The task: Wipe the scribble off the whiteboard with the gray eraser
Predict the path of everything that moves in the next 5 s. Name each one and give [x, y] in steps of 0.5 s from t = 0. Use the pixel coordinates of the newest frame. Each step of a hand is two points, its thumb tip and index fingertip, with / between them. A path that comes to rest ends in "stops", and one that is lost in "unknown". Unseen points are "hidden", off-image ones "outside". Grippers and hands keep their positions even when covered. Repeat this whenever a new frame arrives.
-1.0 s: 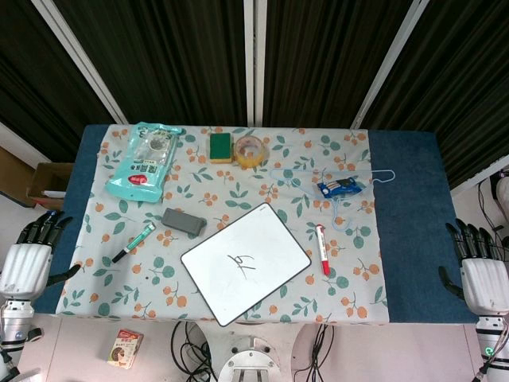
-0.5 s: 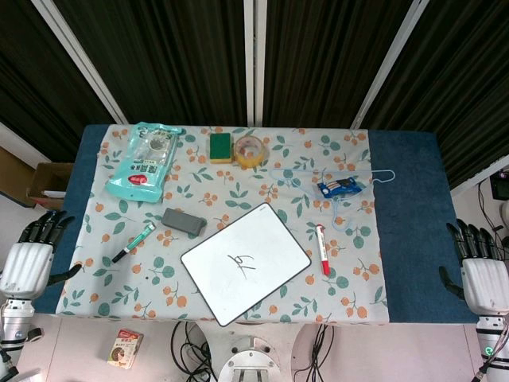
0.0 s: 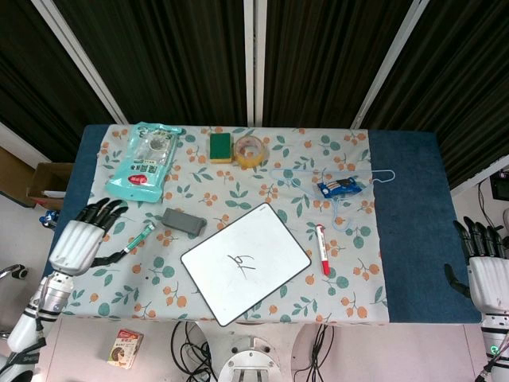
gray eraser: [183, 221] [183, 221] [183, 221] [183, 221] [182, 222] [185, 221] [202, 233] [221, 258] [231, 279] [238, 280] [241, 267]
left robot hand: [123, 254]/[127, 208] [169, 250]/[188, 211] [182, 239]/[199, 210] [184, 235]/[197, 211] [185, 233]/[195, 212] [188, 232]/[196, 212] [202, 244]/[212, 224] [219, 269]/[233, 249] [229, 290]/[244, 271] [235, 290]/[252, 272] [239, 276]/[254, 259]
right robot hand: [447, 264]/[454, 221] [460, 268]/[472, 224] [462, 268]/[473, 224] [461, 269]/[471, 226] [460, 269]/[470, 227] [458, 270]/[467, 228] [458, 269]/[467, 227] [460, 269]/[470, 227] stops

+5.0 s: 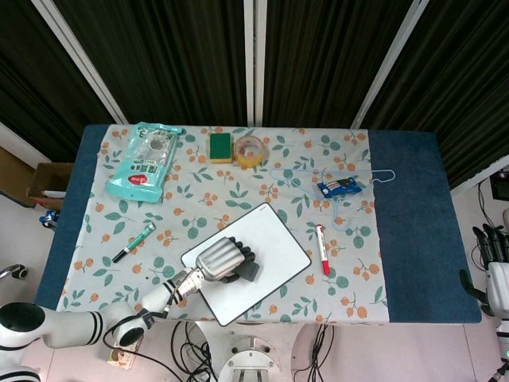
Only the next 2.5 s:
gray eraser: [241, 267] [239, 249] [241, 249] [238, 267] [219, 244] [199, 225]
left robot hand: [239, 276]/[254, 259] [238, 259]/[251, 240] [241, 259]/[253, 240] [237, 278]/[251, 259] [219, 254]/[231, 234] [200, 235]/[210, 215]

